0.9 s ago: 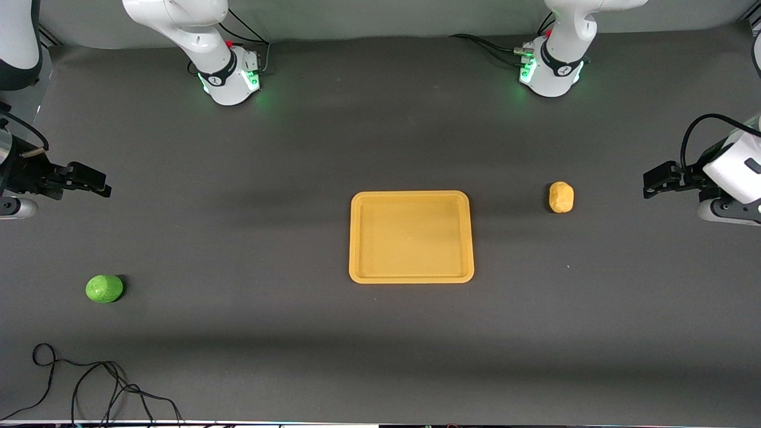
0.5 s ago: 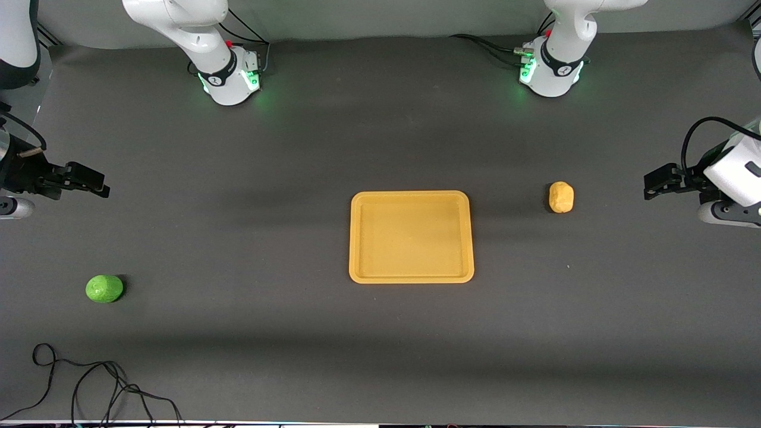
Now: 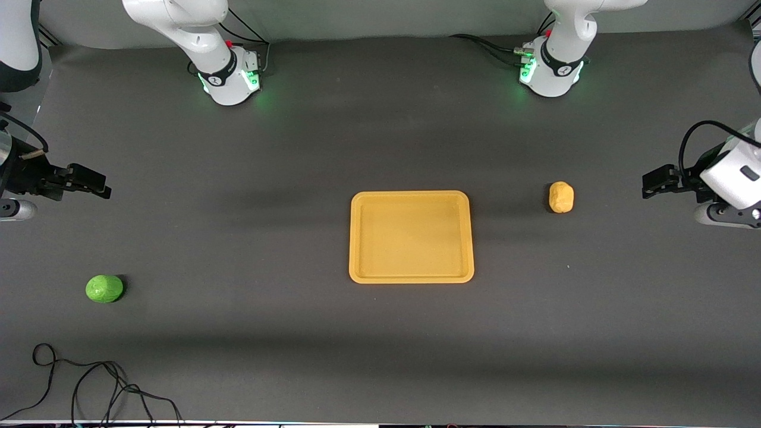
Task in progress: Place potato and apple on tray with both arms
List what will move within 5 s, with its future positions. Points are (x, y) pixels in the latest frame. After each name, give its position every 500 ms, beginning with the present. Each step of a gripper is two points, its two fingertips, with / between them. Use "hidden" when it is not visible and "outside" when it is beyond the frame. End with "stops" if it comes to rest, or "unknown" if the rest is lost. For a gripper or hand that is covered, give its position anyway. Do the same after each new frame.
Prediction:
yellow potato: (561, 197) (561, 197) (561, 197) (558, 194) (548, 197) (528, 211) hidden hidden hidden (455, 235) (455, 235)
green apple: (105, 289) (105, 289) (105, 289) (105, 289) (105, 289) (105, 289) (105, 289) (105, 289) (95, 289) (74, 268) (166, 246)
robot's left gripper: (647, 194)/(697, 198) (603, 203)/(643, 206) (563, 190)/(596, 192) (539, 194)/(568, 199) (547, 190)/(573, 195) (544, 197)/(563, 199) (461, 230)/(482, 229) (451, 234)/(470, 233) (446, 234)/(471, 233) (463, 234)/(498, 231) (543, 209)/(586, 208)
robot's right gripper: (62, 196)/(107, 194) (63, 196)/(107, 195) (60, 200)/(103, 200) outside/(41, 217) outside/(23, 256) (34, 283)/(70, 282) (78, 290)/(109, 289) (91, 292)/(120, 290) (93, 292)/(114, 290) (47, 277)/(77, 272) (148, 255)/(178, 254)

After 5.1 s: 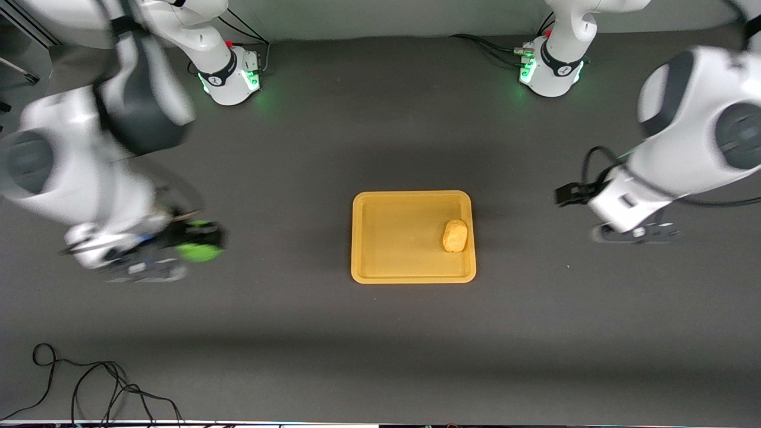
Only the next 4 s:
green apple: (199, 241) (341, 210) (407, 217) (410, 235) stops
robot's left gripper: (564, 202)/(608, 202) (621, 186)/(674, 188) (643, 179)/(697, 183) (676, 151)/(732, 159) (663, 159)/(716, 167) (665, 168)/(718, 175) stops
robot's right gripper: (189, 245)/(220, 245) (346, 206)/(375, 209) (393, 220)/(419, 223) (400, 239)/(423, 242) (397, 242)/(420, 244) (392, 232)/(425, 236) (336, 171)/(379, 179) (187, 201)/(232, 209) (88, 197)/(131, 201)

